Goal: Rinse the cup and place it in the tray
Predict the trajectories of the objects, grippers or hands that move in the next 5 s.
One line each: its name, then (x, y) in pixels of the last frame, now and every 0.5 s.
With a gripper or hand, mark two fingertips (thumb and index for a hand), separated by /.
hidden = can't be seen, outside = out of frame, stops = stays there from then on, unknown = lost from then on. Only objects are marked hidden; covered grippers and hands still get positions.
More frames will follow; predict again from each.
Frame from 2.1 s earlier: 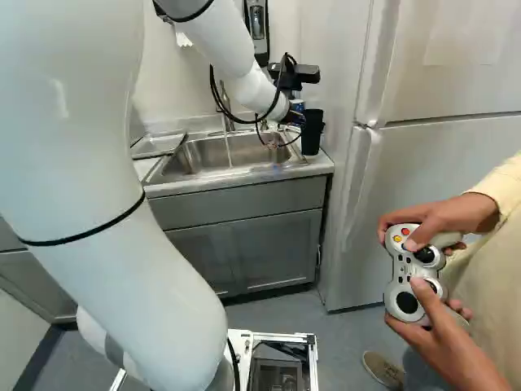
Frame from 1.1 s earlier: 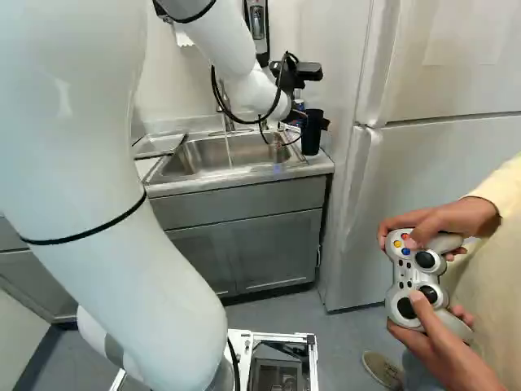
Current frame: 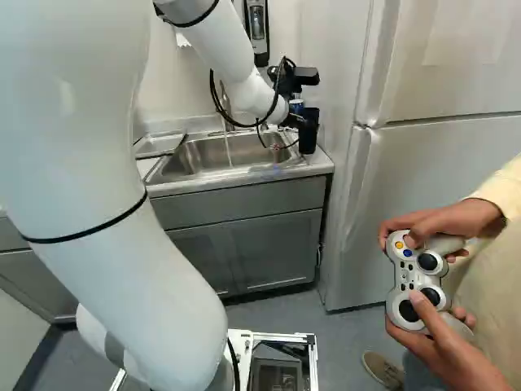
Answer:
dark plastic cup: (308, 131) (307, 128) (299, 120) (289, 115) (279, 113) (272, 123) (265, 128) (254, 135) (240, 143) (226, 149) (218, 151)
silver game controller: (424, 283) (423, 276) (421, 272) (421, 275) (421, 281) (424, 287) (426, 295) stops
black robot gripper: (300, 124)/(317, 128) (298, 121)/(316, 125) (291, 113)/(309, 116) (281, 107)/(299, 111) (271, 106)/(289, 109) (264, 116)/(282, 119) (257, 122)/(275, 124) (245, 129)/(263, 131) (232, 137)/(250, 140) (219, 142)/(237, 146) (212, 143)/(230, 149)
hand on the left: (409, 241)/(383, 248) (408, 239)/(383, 241) (416, 240)/(380, 236) (418, 247)/(380, 241) (420, 253)/(380, 248) (424, 261)/(382, 251) (429, 271)/(385, 259) (425, 275)/(384, 263) (422, 276)/(385, 266) stops
hand on the right: (414, 295)/(388, 318) (423, 287)/(385, 304) (428, 284)/(380, 296) (428, 288)/(382, 307) (429, 293)/(386, 319) (436, 298)/(391, 325) (440, 306)/(391, 323) (438, 311)/(405, 324) (437, 314)/(417, 323) (438, 312)/(419, 320) (435, 307)/(417, 317)

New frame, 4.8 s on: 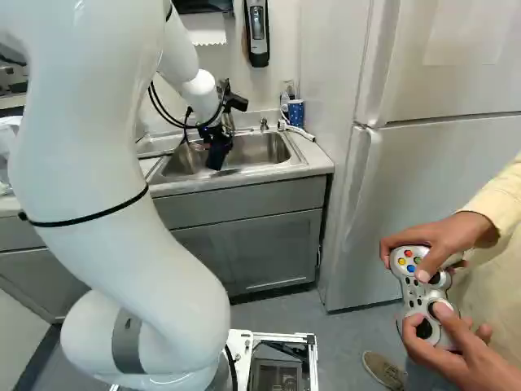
black robot gripper: (212, 143)/(230, 147) (213, 143)/(230, 150) (214, 144)/(231, 151) (213, 144)/(230, 148) (214, 144)/(233, 144) (216, 140)/(235, 138) (216, 138)/(234, 134) stops
hand on the left: (422, 277)/(387, 266) (418, 275)/(386, 264) (414, 275)/(385, 262) (412, 273)/(384, 261) (409, 272)/(383, 262) (410, 274)/(383, 264) (411, 272)/(383, 264) (411, 272)/(381, 265) (413, 274)/(382, 266) (415, 276)/(382, 268) (415, 267)/(387, 262)
hand on the right: (438, 307)/(418, 319) (433, 308)/(416, 317) (431, 307)/(411, 315) (430, 304)/(402, 312) (428, 304)/(391, 309) (429, 308)/(387, 310) (429, 306)/(385, 310) (428, 308)/(385, 312) (426, 310)/(386, 318) (424, 313)/(388, 324) (434, 297)/(395, 317)

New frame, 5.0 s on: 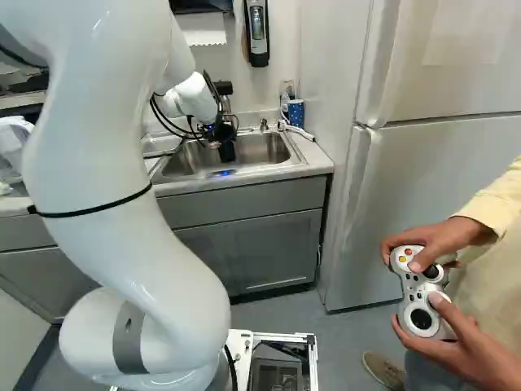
dark plastic cup: (225, 143) (225, 143) (225, 143) (225, 143) (225, 143) (224, 143) (218, 143) (206, 143) (195, 139) (190, 129) (186, 119)
silver game controller: (425, 292) (438, 267) (473, 292) hidden hidden hidden hidden hidden hidden hidden hidden
black robot gripper: (216, 138)/(234, 134) (216, 138)/(234, 134) (216, 138)/(234, 134) (216, 138)/(234, 134) (216, 138)/(234, 134) (214, 138)/(233, 134) (208, 138)/(227, 134) (197, 138)/(215, 134) (186, 133)/(204, 129) (181, 123)/(200, 119) (177, 113)/(196, 109)
hand on the left: (415, 267)/(387, 262) (424, 244)/(404, 248) (459, 263)/(429, 271) outside outside outside outside outside outside outside outside
hand on the right: (434, 297)/(395, 317) (440, 272)/(416, 296) (488, 296)/(450, 323) outside outside outside outside outside outside outside outside

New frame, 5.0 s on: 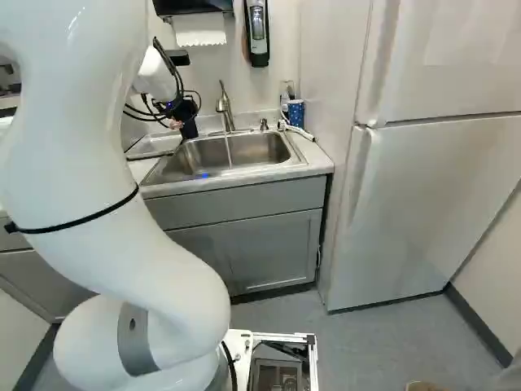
dark plastic cup: (186, 119) (182, 108) (182, 107) (181, 107) (180, 106) (179, 105) (179, 104) (179, 102) stops
black robot gripper: (177, 113)/(196, 109) (174, 102)/(194, 99) (174, 101)/(194, 98) (174, 99)/(194, 100) (175, 97)/(193, 103) (176, 95)/(191, 105) (178, 93)/(190, 106) (180, 91)/(188, 108) (183, 90)/(185, 110) (186, 90)/(181, 109) (190, 92)/(177, 108)

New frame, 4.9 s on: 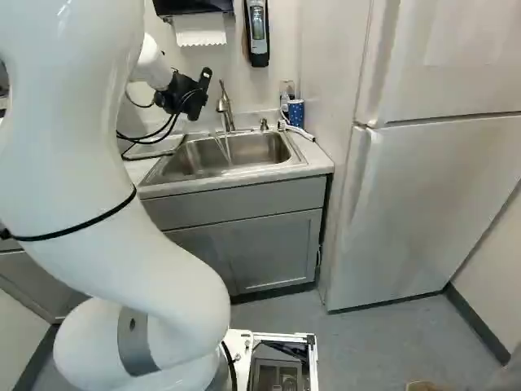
black robot gripper: (190, 92)/(177, 108) (190, 92)/(177, 108) (190, 92)/(177, 108) (189, 92)/(178, 108) (188, 91)/(180, 109) (184, 90)/(184, 110) (181, 91)/(187, 109) (178, 92)/(189, 107) (176, 94)/(191, 106) (175, 96)/(192, 104) (174, 98)/(193, 102)

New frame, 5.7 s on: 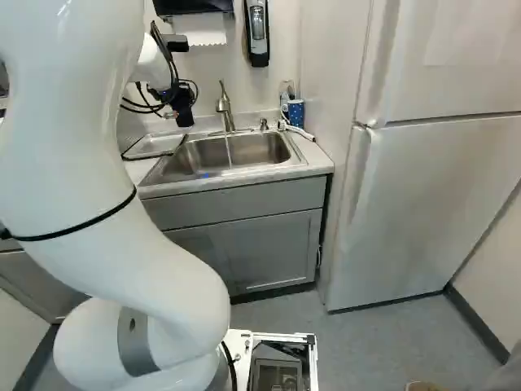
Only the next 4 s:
dark plastic cup: (182, 107) (175, 107) (164, 109) (156, 113) (153, 117) (153, 120) (155, 124) (156, 129) (158, 133)
black robot gripper: (173, 101)/(193, 99) (166, 101)/(185, 98) (156, 104)/(175, 100) (148, 108)/(166, 104) (144, 112)/(163, 108) (145, 116)/(164, 112) (146, 120)/(167, 116) (145, 125)/(171, 120) (145, 129)/(176, 124)

